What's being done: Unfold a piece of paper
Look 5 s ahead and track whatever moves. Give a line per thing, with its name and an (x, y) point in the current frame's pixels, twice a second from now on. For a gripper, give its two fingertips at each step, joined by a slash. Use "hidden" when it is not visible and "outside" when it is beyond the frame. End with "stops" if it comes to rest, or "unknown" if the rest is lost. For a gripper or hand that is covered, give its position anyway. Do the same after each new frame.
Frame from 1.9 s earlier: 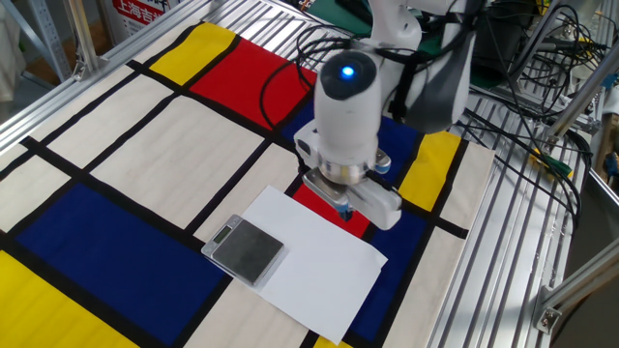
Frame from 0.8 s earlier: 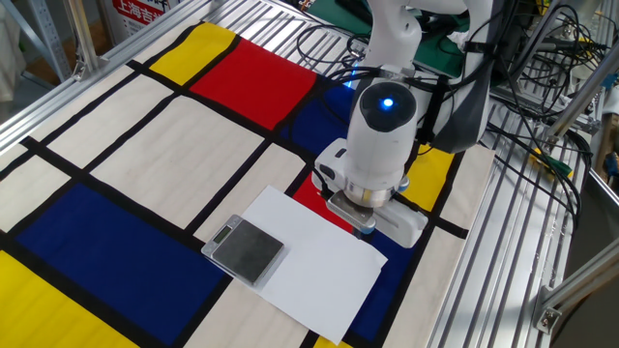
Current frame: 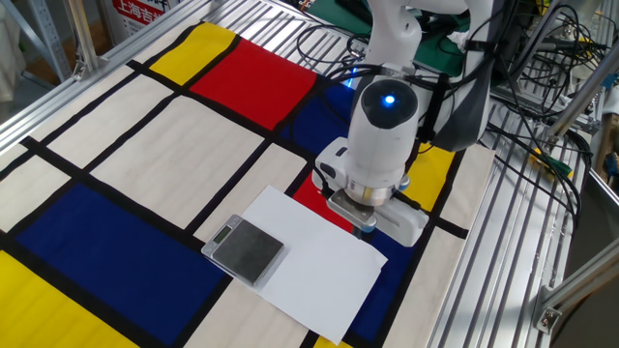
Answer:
gripper: (358, 235)/(358, 235) (358, 235)/(358, 235) (355, 236)/(355, 236) (353, 238)/(353, 238) (351, 243)/(351, 243) (351, 244)/(351, 244) (351, 243)/(351, 243) (353, 248)/(353, 248) (356, 251)/(356, 251) (357, 256)/(357, 256) (357, 260)/(357, 260)

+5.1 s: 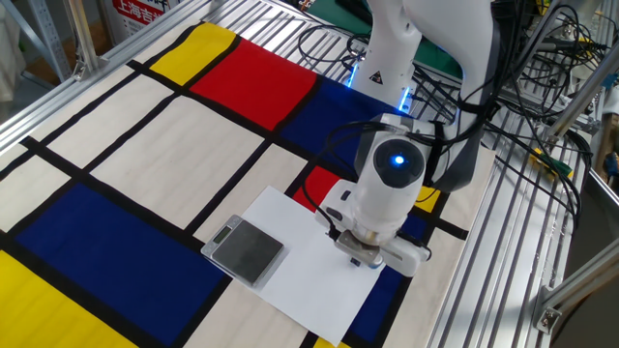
gripper: (356, 262)/(356, 262) (356, 260)/(356, 260) (357, 252)/(357, 252) (366, 248)/(366, 248) (366, 253)/(366, 253) (365, 257)/(365, 257) (357, 261)/(357, 261) (357, 262)/(357, 262) (358, 254)/(358, 254) (360, 252)/(360, 252) (364, 250)/(364, 250)

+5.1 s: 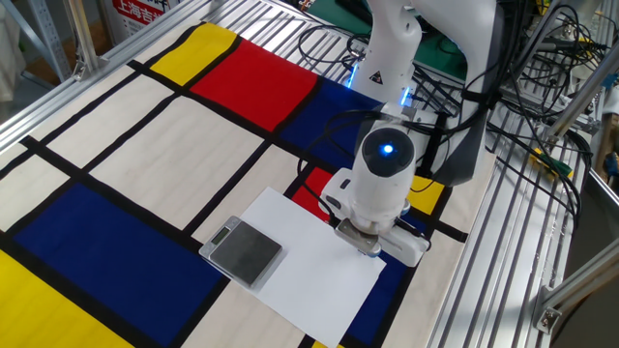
gripper: (364, 250)/(364, 250) (361, 250)/(361, 250) (353, 241)/(353, 241) (337, 231)/(337, 231) (327, 224)/(327, 224) (318, 223)/(318, 223) (319, 221)/(319, 221) (323, 217)/(323, 217) (325, 210)/(325, 210) stops

